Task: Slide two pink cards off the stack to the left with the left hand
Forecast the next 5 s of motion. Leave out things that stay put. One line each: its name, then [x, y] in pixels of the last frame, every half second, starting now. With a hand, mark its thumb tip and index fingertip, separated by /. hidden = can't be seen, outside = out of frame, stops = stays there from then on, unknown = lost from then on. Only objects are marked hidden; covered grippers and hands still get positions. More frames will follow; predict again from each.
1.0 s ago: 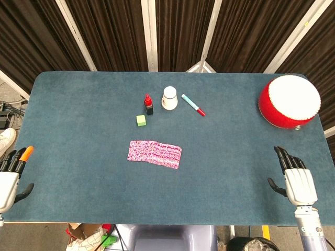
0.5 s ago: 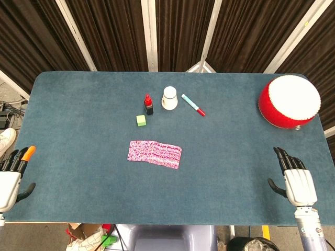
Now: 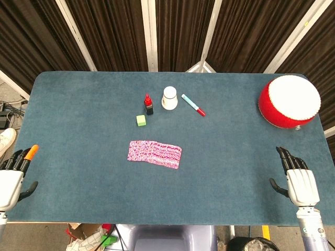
pink patterned card: [135, 151] [135, 151] [135, 151] [135, 151] [135, 151] [133, 151] [119, 150] [102, 150] [96, 151] stops
left robot hand: [37, 183]/[37, 146] [50, 165]/[58, 136] [78, 154]/[91, 136] [103, 159]/[115, 143] [118, 162]/[130, 148] [120, 163]/[131, 150] [106, 165]/[116, 150] [89, 166]/[98, 149] [87, 164]/[99, 146] [104, 161]/[116, 145] [122, 161]/[133, 148]

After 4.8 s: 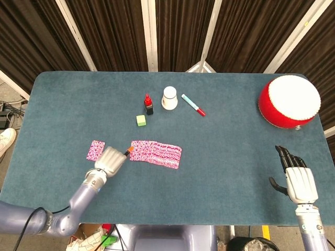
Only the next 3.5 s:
pink patterned card: [137, 151] [137, 151] [137, 150] [133, 144] [121, 134] [117, 130] stops
left robot hand: [121, 161]/[132, 147] [124, 162]/[135, 149] [127, 162]/[136, 149] [124, 158]/[132, 143] [114, 146]/[120, 132] [111, 134]/[116, 119] [114, 126]/[119, 108] [80, 152]/[92, 121]

